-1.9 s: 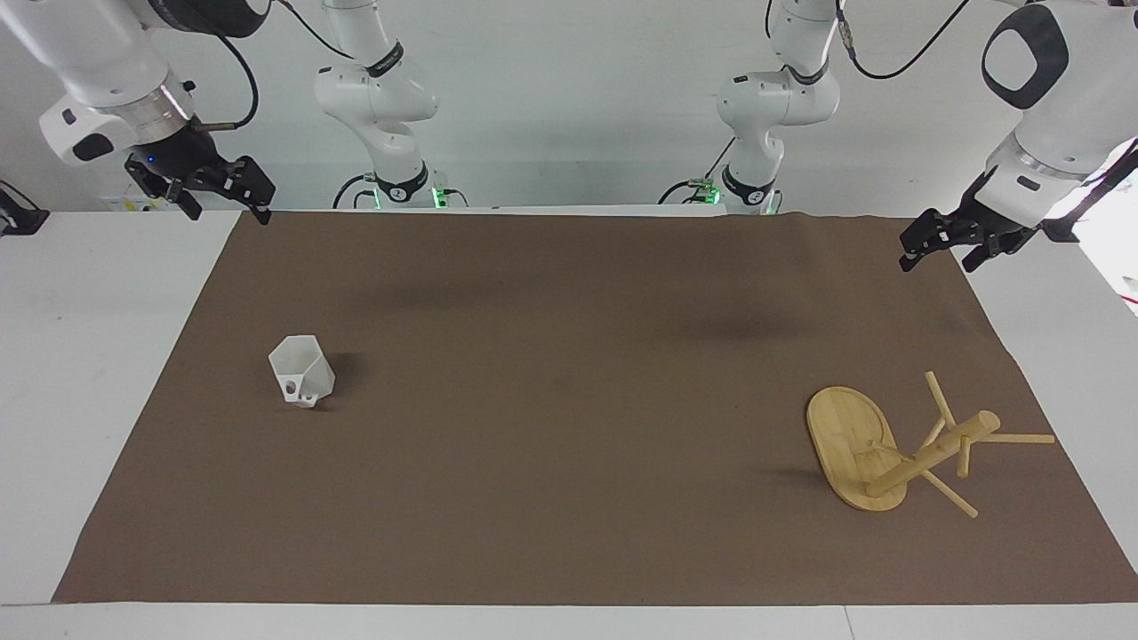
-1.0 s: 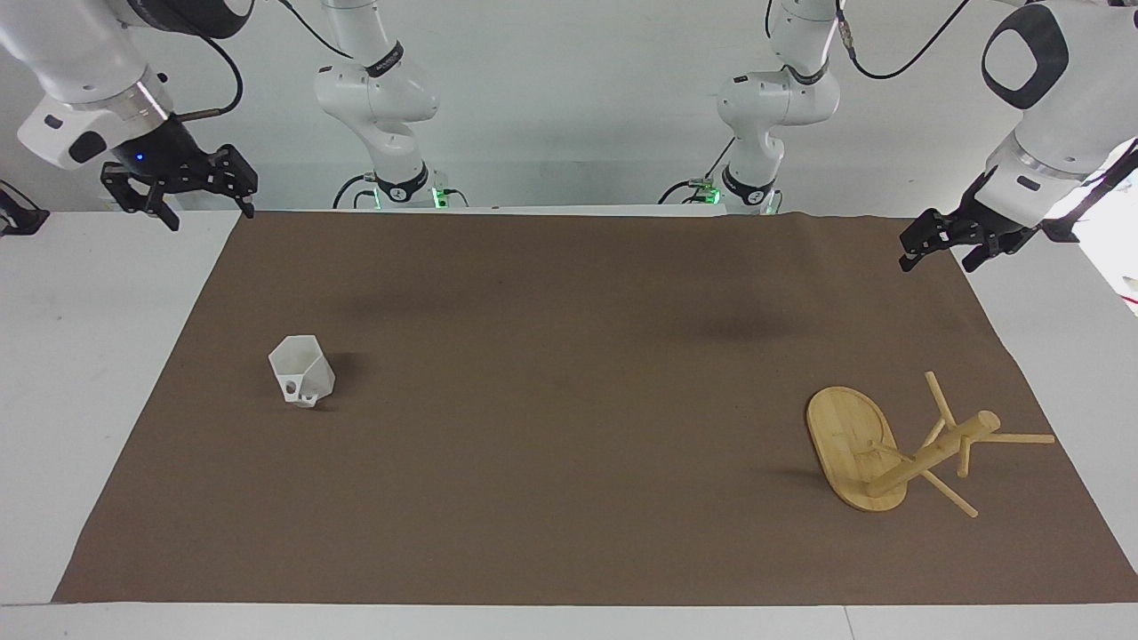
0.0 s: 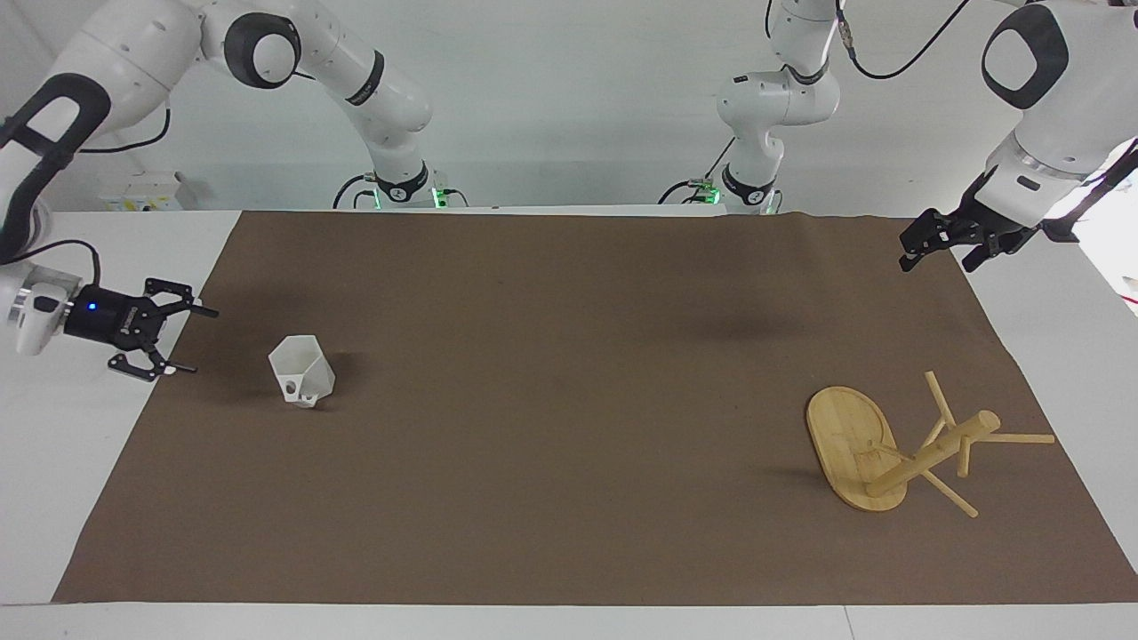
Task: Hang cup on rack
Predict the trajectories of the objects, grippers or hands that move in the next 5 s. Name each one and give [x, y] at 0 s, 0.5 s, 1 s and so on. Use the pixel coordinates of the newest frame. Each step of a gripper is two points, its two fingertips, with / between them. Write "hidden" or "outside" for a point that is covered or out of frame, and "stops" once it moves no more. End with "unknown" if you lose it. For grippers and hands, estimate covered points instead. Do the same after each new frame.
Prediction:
white faceted cup: [301, 370] [301, 370] [301, 370] [301, 370] [301, 370] [304, 366] [329, 370] [453, 381] [557, 374] [625, 364] [640, 359]
robot's left gripper: [910, 267]/[969, 267] [910, 267]/[969, 267] [910, 267]/[969, 267] [910, 267]/[969, 267] [910, 267]/[969, 267] [904, 264]/[963, 265] [898, 261]/[955, 259] [792, 265]/[845, 252] [709, 282]/[745, 258] [663, 323]/[699, 297] [653, 334]/[690, 312]
robot's right gripper: [199, 371]/[219, 320] [242, 393]/[254, 346] [280, 401]/[289, 356] [294, 399]/[302, 355] [306, 397]/[314, 354] [322, 392]/[327, 351] [352, 394]/[353, 360] [486, 413]/[485, 373] [585, 412]/[588, 370] [643, 391]/[643, 352] [651, 386]/[651, 348]

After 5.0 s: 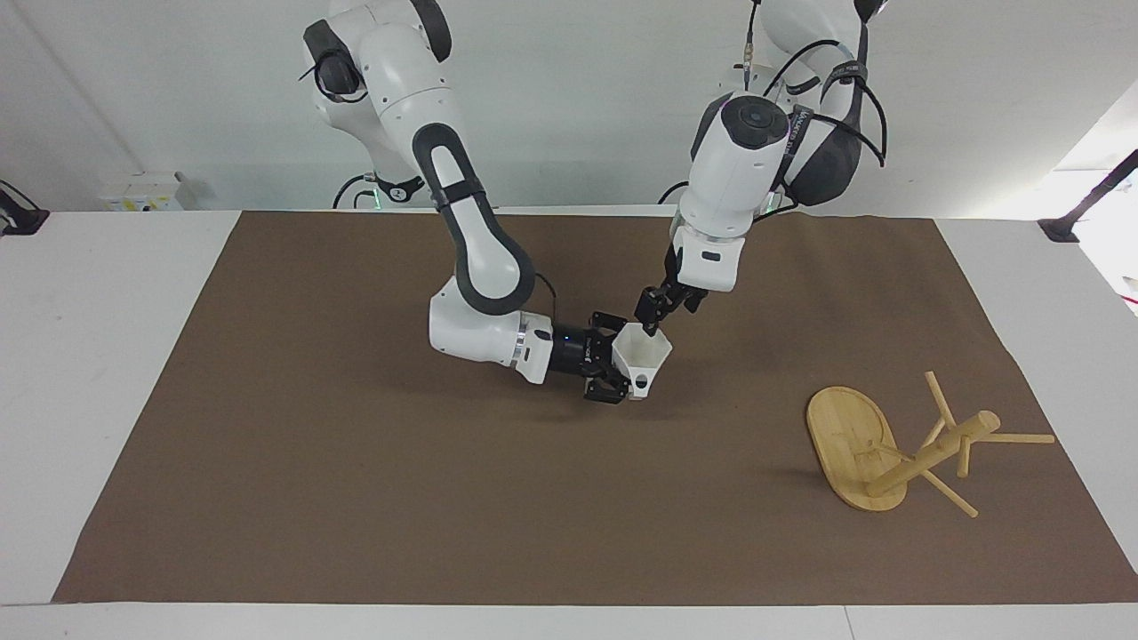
white faceted cup: [640, 359] [640, 359] [640, 359] [642, 362] [646, 374] [673, 394] [701, 370] [797, 393] [823, 426] [843, 440] [856, 450]
robot's left gripper: [653, 334]/[690, 311] [654, 337]/[689, 321] [658, 347]/[672, 341] [663, 348]/[665, 347] [664, 356]/[666, 355] [690, 383]/[691, 382] [711, 352]/[712, 352] [803, 371]/[804, 371] [832, 407]/[832, 406] [849, 417]/[850, 416] [851, 418]/[851, 416]
robot's right gripper: [651, 386]/[651, 348] [651, 387]/[651, 348] [651, 387]/[651, 348] [651, 388]/[652, 349] [614, 406]/[618, 354] [447, 424]/[453, 372] [341, 391]/[368, 337] [246, 340]/[302, 301] [214, 235]/[282, 226] [207, 224]/[272, 223] [208, 225]/[272, 224]

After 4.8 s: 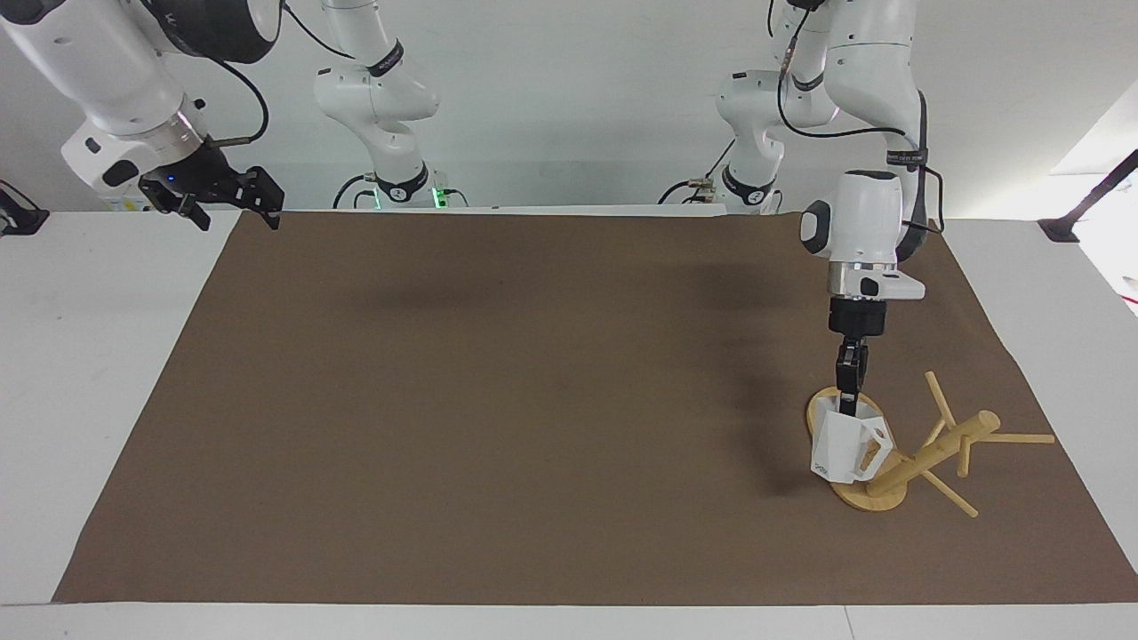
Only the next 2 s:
white faceted cup: [848, 441] [871, 467] stops
robot's left gripper: [851, 417]/[852, 417] [854, 420]/[856, 413] [852, 415]/[857, 392] [847, 369]/[867, 341] [857, 286]/[903, 272]

